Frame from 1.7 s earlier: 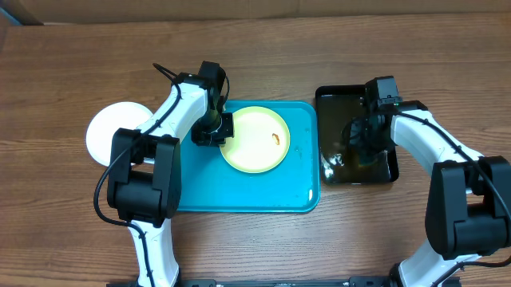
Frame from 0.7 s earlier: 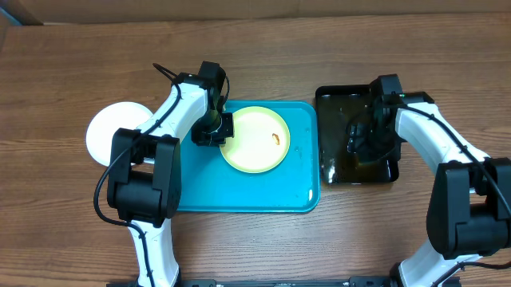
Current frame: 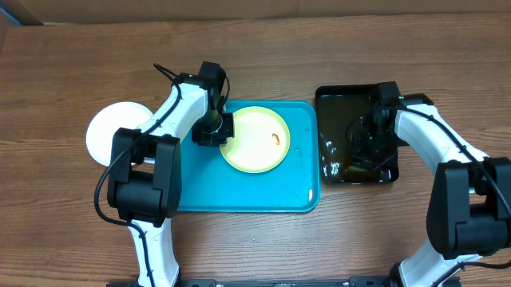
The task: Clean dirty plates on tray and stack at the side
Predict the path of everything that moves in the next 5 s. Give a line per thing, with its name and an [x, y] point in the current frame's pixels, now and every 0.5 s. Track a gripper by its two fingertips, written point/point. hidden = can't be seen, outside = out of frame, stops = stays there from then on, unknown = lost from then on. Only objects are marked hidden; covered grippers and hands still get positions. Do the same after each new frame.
green and yellow sponge: [360, 162] [360, 161] [361, 159] [362, 155] [363, 148] [364, 145] [342, 127] hidden hidden hidden [275, 142]
robot's right gripper: [351, 165]/[367, 169] [352, 146]/[376, 152] [362, 160]/[363, 160] [368, 144]/[368, 144] [365, 140]/[365, 140] [366, 135]/[367, 135] [350, 118]/[350, 118] [298, 110]/[298, 110] [284, 121]/[284, 121] [286, 124]/[286, 124] [281, 134]/[281, 134]

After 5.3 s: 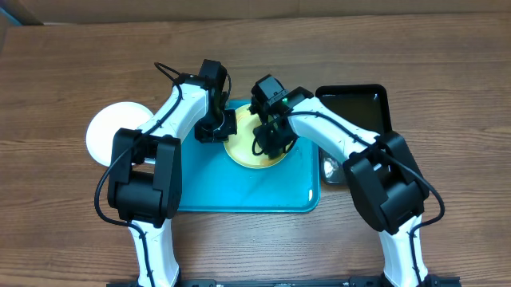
yellow plate: [258, 135] [258, 135] [258, 135] [258, 135] [258, 136] [258, 136] [253, 143] [236, 133] [242, 116] [285, 88] [330, 89]
green and yellow sponge: [273, 147] [280, 107] [311, 123] [341, 139] [366, 152] [367, 149] stops
robot's left gripper: [225, 141]/[225, 141] [225, 141]/[226, 141] [225, 141]/[226, 141] [225, 141]/[226, 141] [223, 143]/[228, 142] [226, 143]/[226, 143] [218, 149]/[218, 149] [202, 134]/[202, 134] [208, 116]/[208, 116] [257, 80]/[257, 80] [299, 82]/[299, 82]
robot's right gripper: [269, 147]/[269, 147] [283, 110]/[283, 110] [365, 130]/[365, 130] [364, 150]/[370, 151] [357, 150]/[378, 154] [365, 95]/[405, 106] [429, 89]/[467, 111] stops

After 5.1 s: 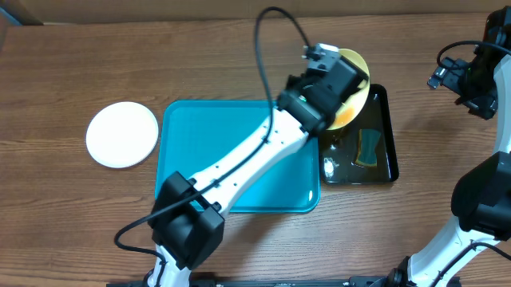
yellow plate: [339, 89] [354, 89] [346, 78] [354, 97] [254, 92] [165, 104] [105, 120] [120, 127] [122, 133] stops
robot's left gripper: [305, 80]/[305, 80] [333, 71]/[333, 71] [332, 63]/[332, 63] [327, 83]/[327, 83] [220, 91]/[220, 91] [95, 135]/[95, 135] [80, 143]/[80, 143] [84, 152]/[90, 145] [111, 137]/[135, 110] [141, 126]/[168, 105] [141, 126]/[169, 105]

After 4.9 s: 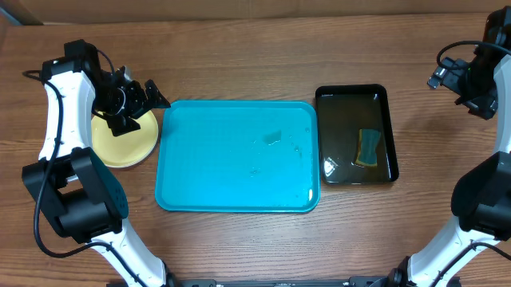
robot's right gripper: [433, 89]/[470, 111] [429, 87]/[467, 108] [397, 65]/[448, 79] [460, 145]/outside outside [469, 183]/outside [397, 161]/[443, 147] [373, 158]/[412, 153] [367, 163]/[409, 159] stops

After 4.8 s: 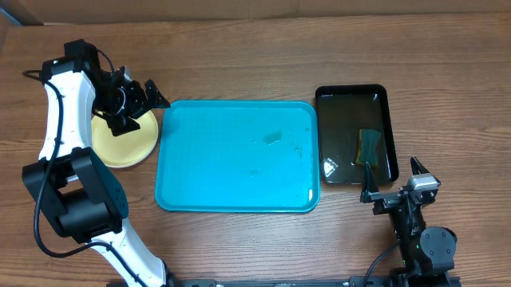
robot's left gripper: [141, 126]/[168, 105] [141, 126]/[168, 105] [137, 103]/[174, 89] [120, 130]/[171, 129] [146, 203]/[191, 205] [144, 163]/[189, 174] [133, 154]/[176, 158] [143, 170]/[182, 166] stops

